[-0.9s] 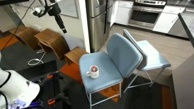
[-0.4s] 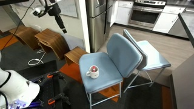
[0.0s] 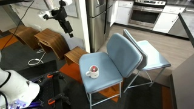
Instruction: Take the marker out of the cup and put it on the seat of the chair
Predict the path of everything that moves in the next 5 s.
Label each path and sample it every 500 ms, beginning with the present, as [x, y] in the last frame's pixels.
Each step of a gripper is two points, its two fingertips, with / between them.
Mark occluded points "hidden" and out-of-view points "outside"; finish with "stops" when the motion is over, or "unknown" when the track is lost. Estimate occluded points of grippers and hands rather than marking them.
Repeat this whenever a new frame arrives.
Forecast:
gripper: [73, 37]/[67, 33] [88, 53]/[78, 50] [96, 59]/[86, 58] [98, 64]/[89, 64] [96, 65]/[88, 65] [98, 67]/[92, 68] [99, 68]/[93, 68] stops

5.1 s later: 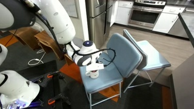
red marker: [94, 71] [94, 71] [94, 71] hidden hidden hidden hidden [98, 56] [100, 58] [101, 59] [110, 60]
gripper: [99, 68]/[94, 69] [97, 68]/[93, 68] [96, 68]/[92, 69] [97, 69]/[93, 70] [96, 70]/[95, 70] [96, 67]/[95, 68] [93, 58]/[91, 58] [97, 52]/[95, 52] [101, 56]/[100, 56] [101, 55]/[97, 55] [105, 51]/[98, 47]

